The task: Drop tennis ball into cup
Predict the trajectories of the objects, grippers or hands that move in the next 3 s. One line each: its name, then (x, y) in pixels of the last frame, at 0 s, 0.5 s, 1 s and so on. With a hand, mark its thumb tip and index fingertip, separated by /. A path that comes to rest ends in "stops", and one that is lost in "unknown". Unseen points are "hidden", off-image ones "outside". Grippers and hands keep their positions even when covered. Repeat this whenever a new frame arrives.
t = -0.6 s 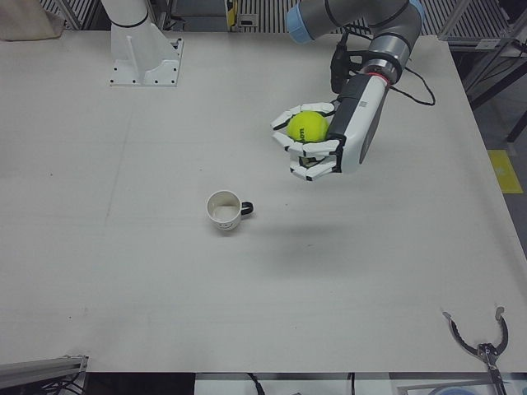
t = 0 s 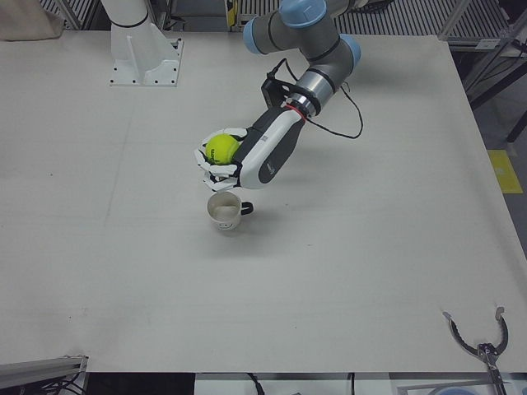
yellow tennis ball: (223, 151) (218, 159) (214, 168) (220, 186) (225, 204) (226, 209) (226, 213)
five-fingered robot hand: (203, 144)/(196, 151) (201, 152)/(191, 162) (201, 160)/(188, 174) (209, 166)/(196, 198) (217, 172)/(204, 223) (245, 174)/(251, 236) (276, 176)/(301, 249)

